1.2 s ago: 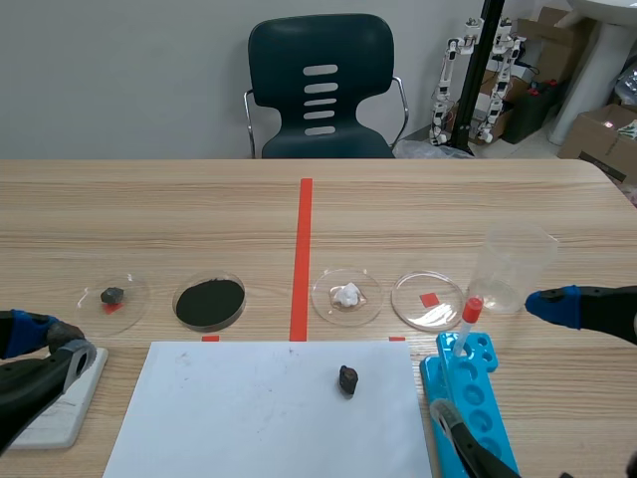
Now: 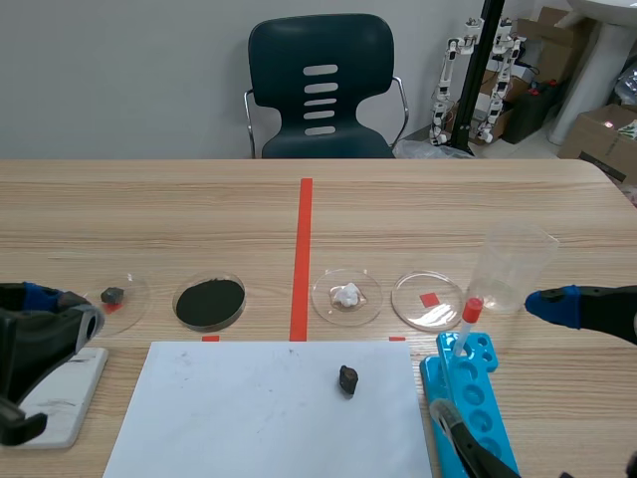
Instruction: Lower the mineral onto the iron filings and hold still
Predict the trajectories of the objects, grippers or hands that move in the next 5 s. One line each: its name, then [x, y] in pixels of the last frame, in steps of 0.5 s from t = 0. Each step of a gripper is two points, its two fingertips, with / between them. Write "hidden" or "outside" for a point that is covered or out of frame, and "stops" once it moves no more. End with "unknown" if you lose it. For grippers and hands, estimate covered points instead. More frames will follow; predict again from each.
dark brown mineral: [74, 307] hidden hidden hidden hidden hidden hidden hidden hidden hidden [142, 287]
robot's left gripper: [69, 304]/[89, 312] [168, 245]/[186, 250] [196, 249]/[211, 249] [196, 277]/[211, 277] [196, 297]/[210, 297] [195, 300]/[209, 300] [193, 299]/[207, 300] [193, 299]/[207, 300] [193, 299]/[208, 299] [192, 256]/[207, 257] [143, 286]/[160, 293]

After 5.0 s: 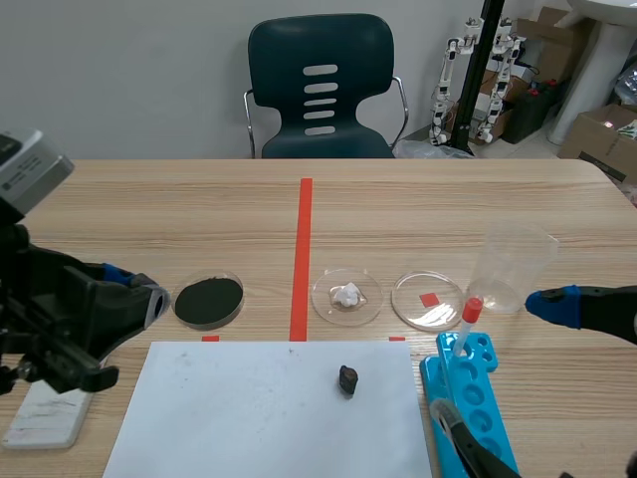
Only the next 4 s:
dark brown mineral: [142, 287] [97, 320] [65, 356] [48, 390] stops
robot's left gripper: [143, 286]/[160, 293] [52, 325]/[71, 337] [60, 348]/[79, 364] [42, 386]/[59, 400] stops

